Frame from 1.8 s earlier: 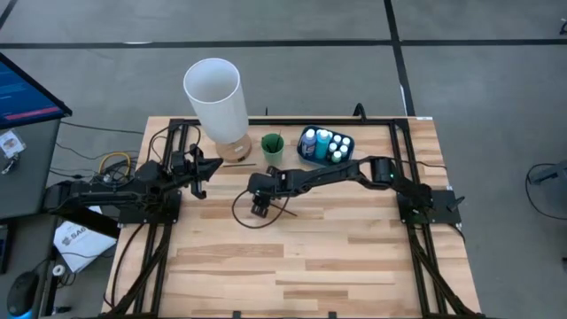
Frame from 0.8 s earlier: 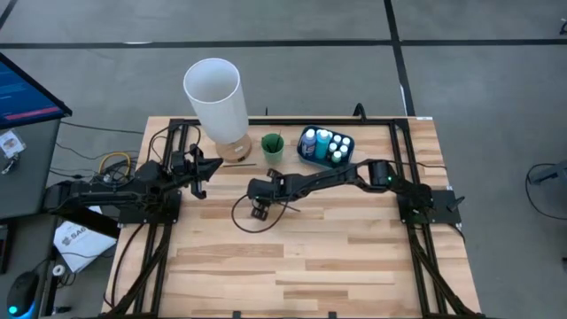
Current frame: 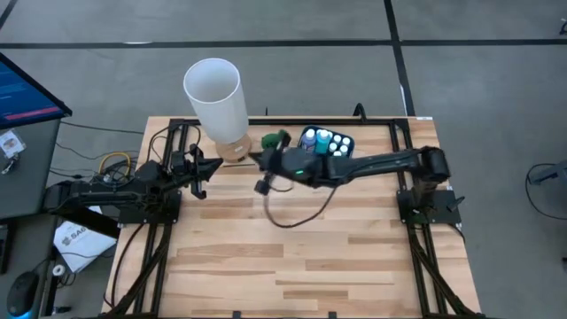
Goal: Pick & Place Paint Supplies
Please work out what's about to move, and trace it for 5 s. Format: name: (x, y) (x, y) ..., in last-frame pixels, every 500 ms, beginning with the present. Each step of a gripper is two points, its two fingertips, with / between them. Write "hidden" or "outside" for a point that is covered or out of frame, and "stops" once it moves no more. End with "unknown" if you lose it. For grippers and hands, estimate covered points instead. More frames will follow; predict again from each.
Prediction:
thin black paintbrush: (260, 161) (276, 135) (271, 137) (267, 140) (267, 145) (267, 146) (267, 146) (267, 146) (268, 144) stops
robot's right gripper: (248, 156)/(248, 156) (276, 124)/(276, 124) (266, 118)/(266, 118) (262, 122)/(262, 122) (262, 123)/(264, 121) (251, 139)/(258, 130) (252, 163)/(252, 162) (246, 166)/(246, 166) (247, 163)/(247, 163) (249, 162)/(249, 162) (247, 167)/(247, 167)

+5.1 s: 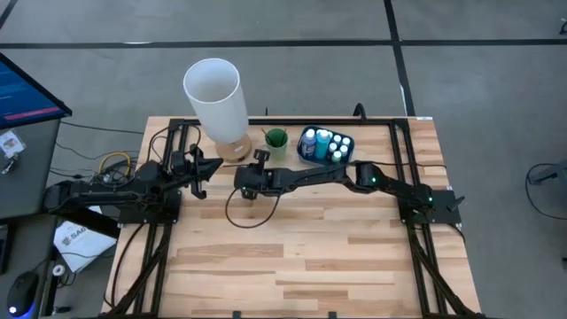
robot's left gripper: (223, 160)/(223, 160) (223, 160)/(223, 160) (222, 159)/(222, 159) (222, 158)/(222, 158) (221, 157)/(221, 157) (218, 156)/(218, 156) (217, 164)/(217, 164) (217, 163)/(217, 163) (226, 162)/(226, 162) (231, 166)/(231, 166) (223, 174)/(224, 175)
robot's right gripper: (247, 167)/(247, 167) (253, 190)/(253, 190) (340, 185)/(340, 185) (375, 195)/(375, 195) (373, 194)/(373, 194) (375, 197)/(375, 197) (394, 201)/(394, 201) (387, 234)/(387, 234) (360, 222)/(360, 222) (380, 188)/(380, 188) (375, 195)/(375, 195)

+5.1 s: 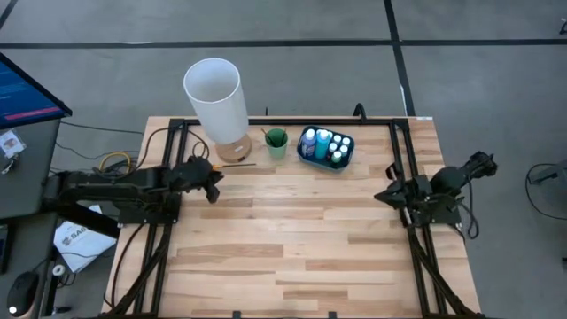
orange-bristled fan paintbrush: (234, 166) (234, 166) (234, 166) (234, 166) (235, 165) (237, 172) (240, 184) stops
robot's left gripper: (221, 175)/(223, 177) (210, 168)/(217, 175) (206, 165)/(215, 172) (207, 168)/(216, 175) (213, 178)/(216, 180) (221, 192)/(221, 192) (234, 204)/(234, 204) (230, 201)/(230, 201) (215, 201)/(216, 202) (210, 196)/(221, 205) (214, 197)/(224, 207)

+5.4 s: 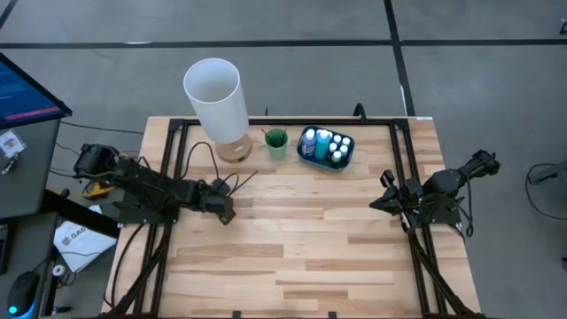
orange-bristled fan paintbrush: (240, 186) (244, 192) (248, 197) (255, 196) (262, 195) stops
robot's left gripper: (216, 199)/(225, 207) (220, 204)/(220, 204) (234, 211)/(234, 211) (247, 198)/(247, 198) (254, 191)/(254, 191) (242, 200)/(246, 207) (243, 200)/(249, 211) (241, 204)/(248, 212) (246, 209)/(246, 209) (252, 204)/(252, 204) (255, 193)/(255, 193)

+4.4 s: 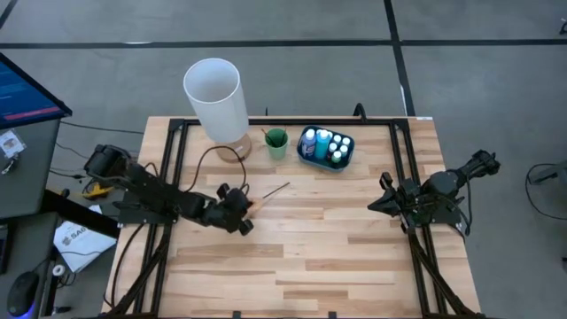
orange-bristled fan paintbrush: (268, 195) (261, 193) (264, 198) (268, 203) (268, 203) (268, 203) (268, 203) (269, 193) (270, 183) (271, 173) (267, 168)
robot's left gripper: (251, 205)/(251, 205) (254, 195)/(254, 195) (258, 189)/(258, 189) (251, 202)/(253, 206) (243, 205)/(248, 216) (248, 210)/(253, 220) (250, 212)/(255, 221) (252, 217)/(252, 217) (258, 213)/(258, 213) (259, 191)/(259, 191) (254, 184)/(254, 184)
robot's right gripper: (369, 207)/(369, 207) (369, 207)/(369, 207) (369, 207)/(369, 207) (368, 208)/(368, 208) (368, 208)/(368, 208) (368, 208)/(368, 208) (368, 208)/(368, 208) (368, 208)/(368, 208) (368, 208)/(368, 208) (368, 208)/(368, 208) (367, 188)/(367, 188)

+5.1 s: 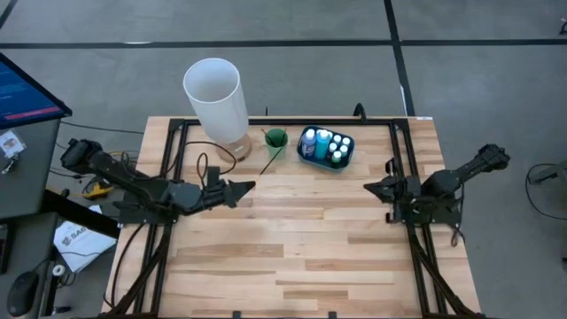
orange-bristled fan paintbrush: (267, 167) (271, 167) (273, 167) (275, 169) (276, 169) (276, 170) (278, 166) (284, 152) (286, 142) (284, 138) (283, 137)
robot's left gripper: (255, 182)/(255, 182) (257, 178)/(257, 178) (260, 185)/(260, 185) (261, 187)/(261, 187) (261, 186)/(261, 186) (261, 186)/(261, 186) (261, 185)/(262, 185) (249, 180)/(250, 184) (234, 184)/(234, 184) (221, 207)/(221, 207) (218, 209)/(218, 209)
robot's right gripper: (366, 186)/(366, 186) (321, 195)/(323, 187) (278, 202)/(277, 194) (265, 185)/(262, 179) (266, 183)/(264, 178) (266, 177)/(266, 177) (269, 180)/(269, 180) (273, 160)/(273, 160) (280, 132)/(280, 132) stops

